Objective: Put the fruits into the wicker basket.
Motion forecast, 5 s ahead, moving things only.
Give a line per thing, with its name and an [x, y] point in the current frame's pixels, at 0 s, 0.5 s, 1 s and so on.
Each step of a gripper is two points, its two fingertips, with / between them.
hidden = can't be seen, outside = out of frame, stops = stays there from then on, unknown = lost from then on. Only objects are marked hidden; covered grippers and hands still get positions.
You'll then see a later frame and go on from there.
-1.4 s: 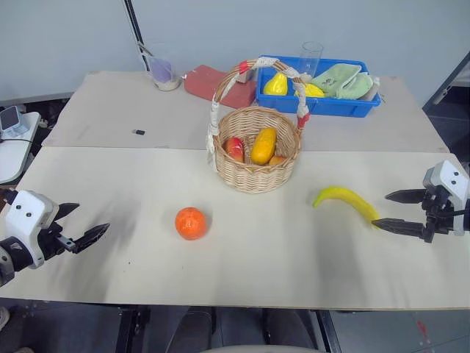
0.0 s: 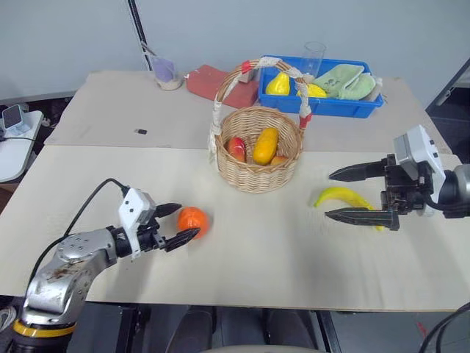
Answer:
orange: [192, 223] [192, 222] [235, 153] [253, 143] [268, 152] [271, 154] [271, 154] [271, 154] [250, 151] stops
yellow banana: [351, 201] [351, 201] [351, 201] [351, 201] [351, 201] [350, 201] [343, 204] [262, 140] [257, 110] [253, 122] [248, 134]
left gripper: [182, 205]/[201, 229] [194, 206]/[214, 225] [240, 140]/[260, 160] [250, 135]/[268, 167] [251, 165]/[259, 206] [241, 182]/[249, 223] [215, 182]/[228, 218] [190, 163]/[210, 198] [187, 159]/[209, 193] [191, 155]/[213, 189] [195, 151]/[217, 185]
right gripper: [328, 177]/[325, 213] [307, 180]/[307, 220] [316, 170]/[310, 208] [339, 166]/[326, 198] [364, 173]/[345, 199] [367, 194]/[349, 211] [353, 200]/[341, 209] [278, 139]/[266, 149] [273, 112]/[261, 121] [287, 108]/[270, 118] [301, 104]/[279, 116]

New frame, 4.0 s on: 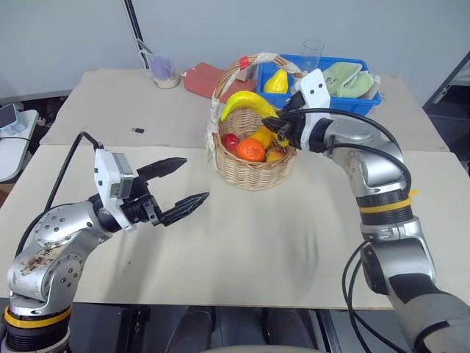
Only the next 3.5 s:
orange: [250, 151] [249, 151] [247, 151] [259, 149] [292, 142] [319, 138] [320, 139] [326, 140]
yellow banana: [257, 110] [253, 122] [248, 134] [261, 137] [297, 131] [327, 128] [328, 129] [334, 132]
wicker basket: [257, 138] [255, 137] [253, 136] [267, 135] [305, 131] [336, 130] [338, 132] [344, 135]
left gripper: [187, 159]/[209, 193] [191, 155]/[213, 189] [195, 151]/[217, 185] [197, 149]/[219, 183] [201, 145]/[223, 179] [203, 142]/[225, 176] [165, 175]/[189, 199] [120, 204]/[145, 227]
right gripper: [273, 112]/[261, 121] [287, 108]/[270, 118] [301, 104]/[279, 116] [317, 107]/[299, 115] [354, 113]/[342, 116] [388, 114]/[374, 116] [407, 140]/[378, 155] [363, 185]/[350, 209]

